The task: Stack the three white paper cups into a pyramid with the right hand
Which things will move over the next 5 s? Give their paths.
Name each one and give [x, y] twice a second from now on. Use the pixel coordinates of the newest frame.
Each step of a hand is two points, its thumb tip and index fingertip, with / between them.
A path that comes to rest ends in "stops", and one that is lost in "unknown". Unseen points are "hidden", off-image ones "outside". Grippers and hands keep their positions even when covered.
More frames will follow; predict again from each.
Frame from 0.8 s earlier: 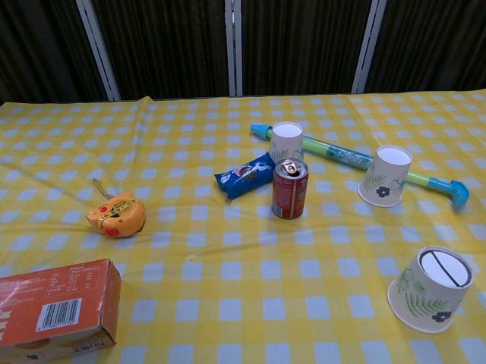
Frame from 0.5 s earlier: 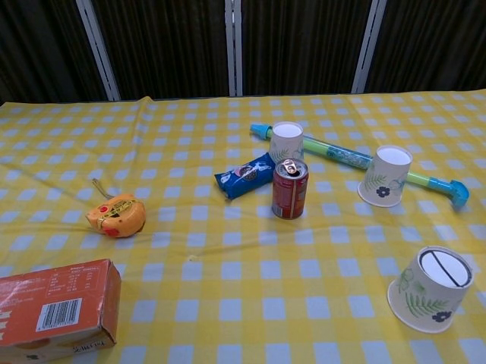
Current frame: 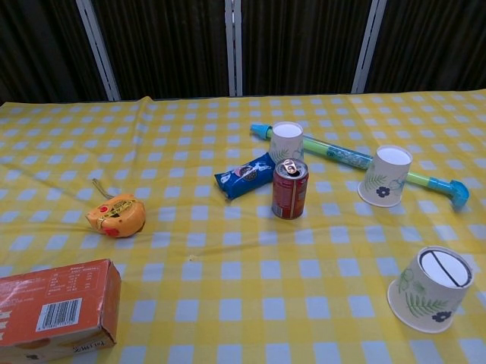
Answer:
white paper cup with black marking: [429, 290] [429, 290] [429, 290] [429, 290] [429, 290] [430, 292] [408, 230] [381, 167] [354, 160] [350, 163] [349, 171]
right robot hand: outside outside [484, 262]/[483, 193] [484, 282]/[430, 220] [479, 299]/[419, 239] [467, 301]/[422, 253] [440, 236]/[405, 196] [405, 168]/[382, 133] [372, 159]/[355, 129] [364, 161]/[349, 134] [368, 161]/[347, 127]

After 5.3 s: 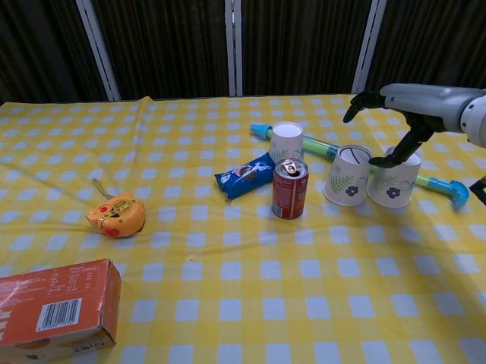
white floral paper cup: [286, 148] [286, 148] [286, 148] [286, 148] [286, 148] [286, 144] [298, 115] [345, 89] [384, 115] [381, 127] [384, 132]
right robot hand: [371, 161]/[345, 121] [336, 134]/[313, 95] [318, 133]/[296, 95] [306, 145]/[286, 107] [296, 152]/[279, 118] [291, 147]/[279, 120] [302, 114]/[291, 87] [354, 87]/[339, 55] [395, 114]/[378, 79] [391, 125]/[374, 93] [396, 133]/[374, 103]

